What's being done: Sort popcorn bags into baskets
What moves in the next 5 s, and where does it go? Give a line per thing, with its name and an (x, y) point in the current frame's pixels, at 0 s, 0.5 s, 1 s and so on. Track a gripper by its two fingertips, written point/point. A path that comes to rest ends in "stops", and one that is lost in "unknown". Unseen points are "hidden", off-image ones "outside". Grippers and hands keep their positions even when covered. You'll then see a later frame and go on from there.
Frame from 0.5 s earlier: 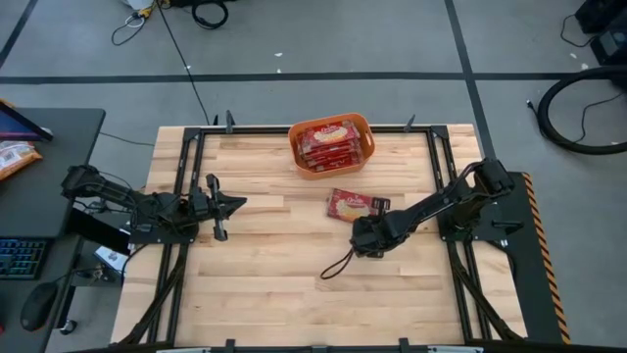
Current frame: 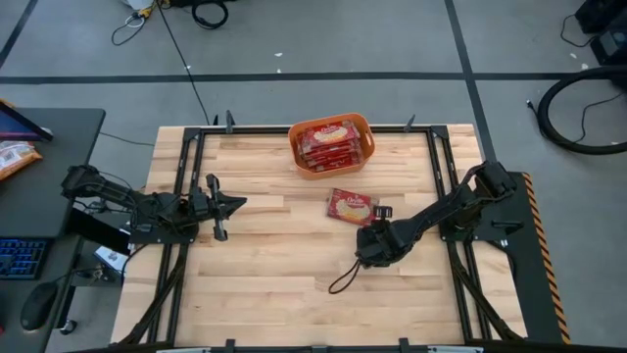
red popcorn bag: (353, 207) (352, 205) (352, 204) (351, 202) (349, 197) (349, 180) (349, 162) (339, 150) (330, 142) (329, 137) (328, 135)
robot's right gripper: (372, 238)/(373, 229) (370, 231)/(370, 219) (371, 221)/(372, 212) (371, 214)/(371, 208) (370, 205)/(370, 205) (367, 181)/(367, 181) (364, 150)/(364, 150) (352, 121)/(352, 121) (348, 120)/(349, 119) (355, 133)/(359, 127) (368, 155)/(371, 150)

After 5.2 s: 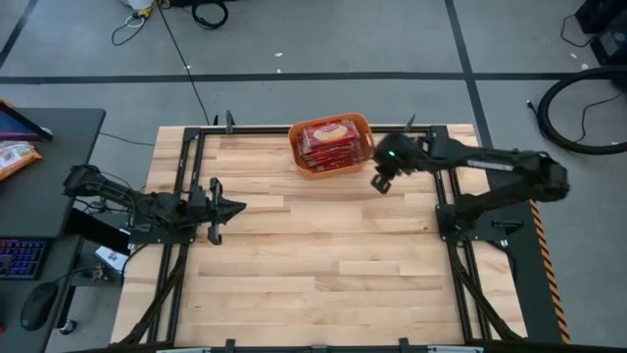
robot's right gripper: (374, 167)/(377, 163) (376, 184)/(378, 180) stops

